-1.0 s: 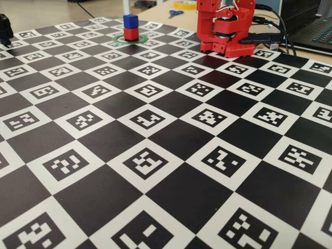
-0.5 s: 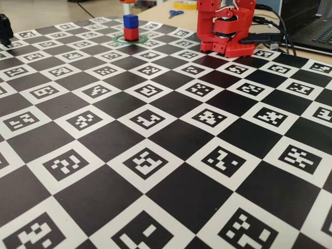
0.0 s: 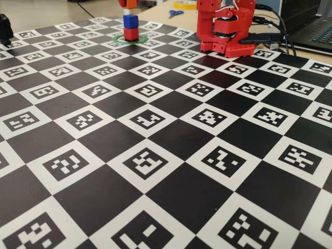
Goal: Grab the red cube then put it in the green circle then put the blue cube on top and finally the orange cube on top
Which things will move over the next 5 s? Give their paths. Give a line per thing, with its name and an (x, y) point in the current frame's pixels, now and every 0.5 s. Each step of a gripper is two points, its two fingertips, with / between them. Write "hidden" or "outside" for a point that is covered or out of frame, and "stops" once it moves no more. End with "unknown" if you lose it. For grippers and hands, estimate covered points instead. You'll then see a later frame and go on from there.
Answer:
orange cube: (129, 2) (131, 5) (131, 7) stops
red robot gripper: (123, 7)/(136, 5) (124, 10)/(138, 7) (125, 12)/(138, 9) (122, 12)/(138, 10) (117, 12)/(139, 10) (115, 12)/(139, 10) outside outside outside (150, 40)/(148, 40) (158, 45)/(155, 45)

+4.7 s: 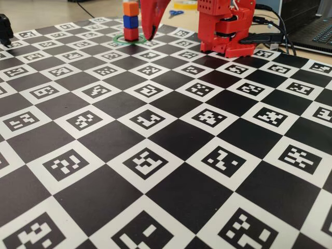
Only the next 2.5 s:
red robot gripper: (150, 40)/(148, 40) (162, 48)/(160, 48) (174, 56)/(172, 56) (180, 65)/(177, 66) (186, 63)/(182, 64) (186, 63)/(182, 64)

